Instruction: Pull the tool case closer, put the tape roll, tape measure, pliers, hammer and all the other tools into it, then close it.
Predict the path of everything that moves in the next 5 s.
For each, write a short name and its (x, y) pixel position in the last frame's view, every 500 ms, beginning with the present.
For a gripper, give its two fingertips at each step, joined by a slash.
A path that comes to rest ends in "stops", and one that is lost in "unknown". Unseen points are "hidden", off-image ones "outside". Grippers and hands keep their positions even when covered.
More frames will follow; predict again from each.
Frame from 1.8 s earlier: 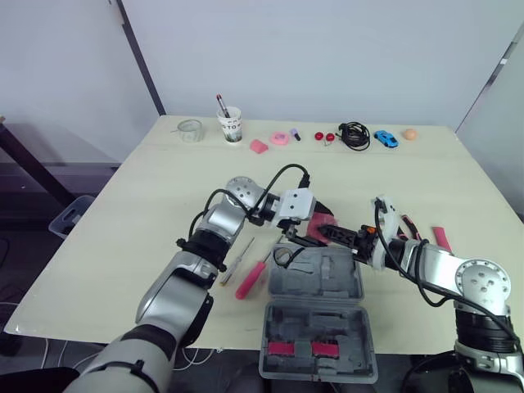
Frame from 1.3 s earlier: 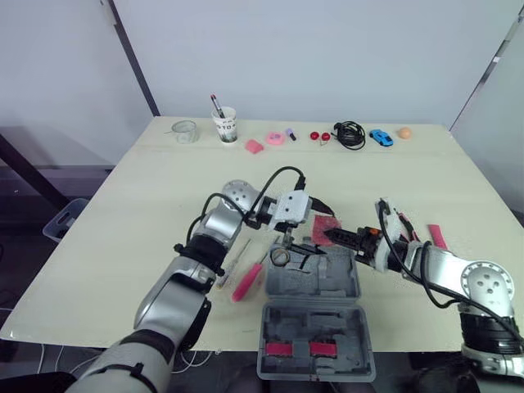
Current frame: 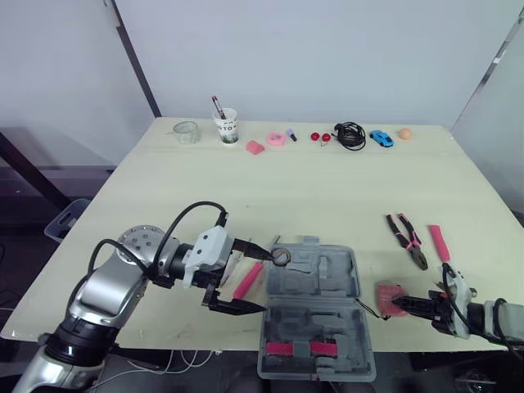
pink tape measure: (391, 300) (389, 298) (391, 300) (391, 300) (391, 300) (394, 290) (397, 280) (369, 260) (347, 257) (340, 262) (339, 262)
left gripper: (274, 258)/(267, 309) (273, 257)/(266, 309) (265, 251)/(260, 301) (258, 251)/(249, 304) (259, 251)/(251, 304) (260, 251)/(252, 304) (261, 251)/(253, 304) (251, 243)/(250, 291) (243, 236)/(246, 281) stops
right gripper: (395, 299)/(391, 302) (396, 295)/(390, 300) (425, 294)/(407, 308) (399, 283)/(389, 316) (391, 287)/(381, 318) (393, 277)/(383, 307) (395, 266)/(385, 296) (368, 249)/(359, 276) (346, 247)/(340, 272) (339, 251)/(335, 276) (340, 251)/(335, 275)

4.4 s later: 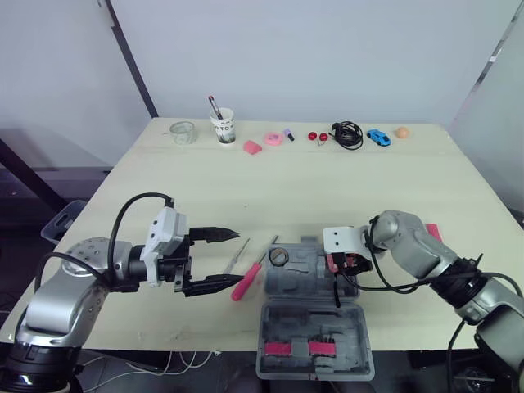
left gripper: (241, 235)/(245, 278) (241, 235)/(245, 278) (244, 238)/(248, 281) (245, 237)/(249, 279) (246, 236)/(250, 278) (244, 235)/(249, 277) (236, 233)/(247, 270) (212, 244)/(230, 273) (180, 272)/(205, 292) (167, 285)/(194, 302) (180, 278)/(204, 299)
right gripper: (340, 251)/(335, 275) (338, 252)/(334, 278) (346, 245)/(341, 266) (338, 242)/(333, 256) (334, 243)/(331, 253) (337, 247)/(334, 256) (344, 236)/(339, 245) (386, 239)/(378, 247) (451, 270)/(429, 281) (485, 293)/(453, 305) (481, 288)/(449, 299)

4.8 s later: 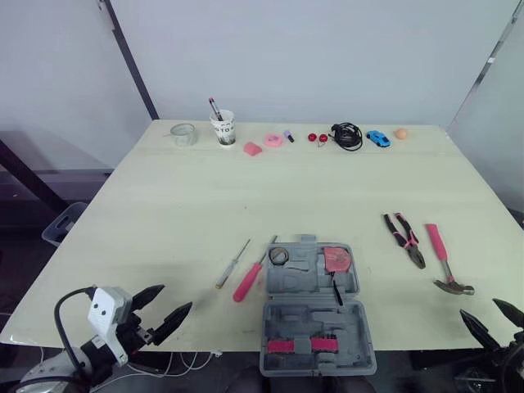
pink and black pliers: (407, 240) (407, 240) (407, 240) (406, 240) (404, 239) (403, 239) (402, 239) (402, 240) (369, 242) (330, 256) (307, 274)
left gripper: (165, 286)/(192, 302) (203, 266)/(222, 294) (238, 247)/(248, 286) (255, 236)/(261, 280) (262, 232)/(266, 278) (263, 234)/(268, 279) (265, 235)/(270, 281) (266, 235)/(270, 281) (256, 234)/(259, 278) (240, 239)/(239, 283) (227, 246)/(222, 291)
right gripper: (493, 299)/(460, 309) (464, 272)/(433, 284) (438, 249)/(409, 260) (423, 240)/(399, 249) (412, 239)/(391, 248) (411, 242)/(395, 249) (410, 244)/(400, 250) (411, 247)/(403, 252) (384, 247)/(378, 256) (349, 256)/(345, 267) (328, 270)/(325, 280)

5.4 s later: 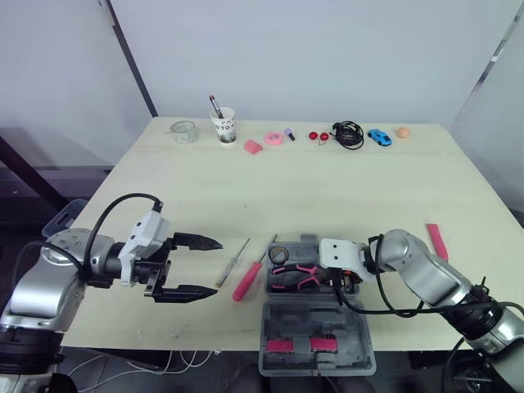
left gripper: (224, 246)/(219, 291) (226, 247)/(220, 292) (228, 248)/(223, 293) (231, 248)/(226, 293) (226, 248)/(225, 290) (215, 250)/(223, 286) (205, 252)/(220, 282) (178, 272)/(201, 294) (176, 278)/(199, 300) (188, 273)/(207, 300) (220, 284)/(229, 301)
right gripper: (324, 273)/(322, 283) (322, 275)/(320, 285) (310, 259)/(311, 281) (309, 261)/(310, 274) (326, 261)/(326, 267) (350, 251)/(349, 256) (374, 241)/(372, 245) (451, 260)/(425, 271) (474, 279)/(443, 293) (460, 275)/(431, 292) (421, 280)/(405, 291)

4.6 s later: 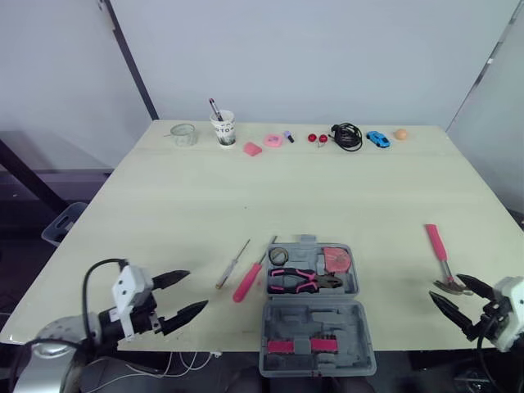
pink tape measure: (337, 260) (337, 260) (337, 260) (337, 260) (337, 260) (337, 259) (338, 259) (338, 256) (335, 242) (338, 238) (336, 236)
pink and black pliers: (304, 281) (304, 281) (304, 281) (304, 281) (304, 281) (304, 281) (305, 280) (305, 276) (303, 260) (306, 254) (305, 253)
grey tool case: (315, 309) (315, 309) (315, 309) (315, 309) (315, 309) (315, 309) (317, 309) (316, 304) (312, 285) (314, 279) (314, 277)
black tape roll: (279, 256) (279, 256) (279, 256) (279, 256) (279, 256) (279, 256) (280, 255) (280, 251) (280, 237) (284, 233) (282, 233)
left gripper: (191, 272)/(209, 300) (227, 287)/(234, 301) (257, 299)/(255, 302) (263, 297)/(262, 299) (271, 296)/(270, 299) (272, 296)/(270, 299) (273, 296)/(272, 298) (274, 291)/(272, 294) (273, 273)/(271, 275) (277, 266)/(275, 268) (276, 265)/(274, 268)
right gripper: (457, 274)/(429, 291) (412, 282)/(399, 291) (375, 289)/(373, 292) (365, 293)/(364, 297) (360, 294)/(358, 297) (358, 295)/(356, 298) (357, 295)/(355, 299) (355, 292)/(353, 295) (349, 275)/(348, 277) (352, 270)/(350, 272) (351, 268)/(349, 270)

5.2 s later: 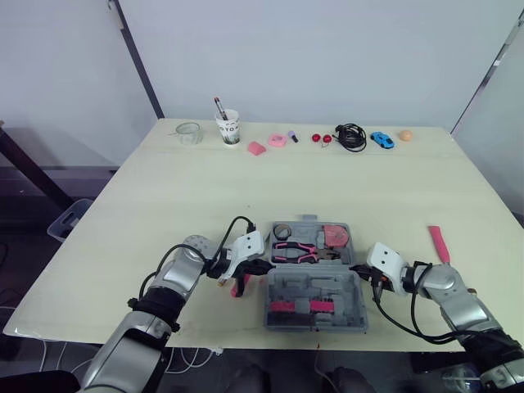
left gripper: (276, 265)/(274, 268) (275, 265)/(273, 268) (275, 265)/(273, 268) (246, 260)/(250, 266) (217, 255)/(227, 264) (178, 259)/(204, 274) (148, 291)/(179, 305) (156, 278)/(186, 292) (194, 253)/(219, 269) (206, 251)/(230, 268) (216, 251)/(239, 267)
right gripper: (350, 267)/(349, 269) (350, 267)/(348, 269) (350, 269)/(348, 271) (384, 264)/(376, 268) (419, 260)/(404, 266) (465, 265)/(434, 276) (514, 305)/(477, 310) (494, 295)/(463, 307) (420, 255)/(403, 285) (388, 250)/(379, 290) (375, 247)/(370, 290)

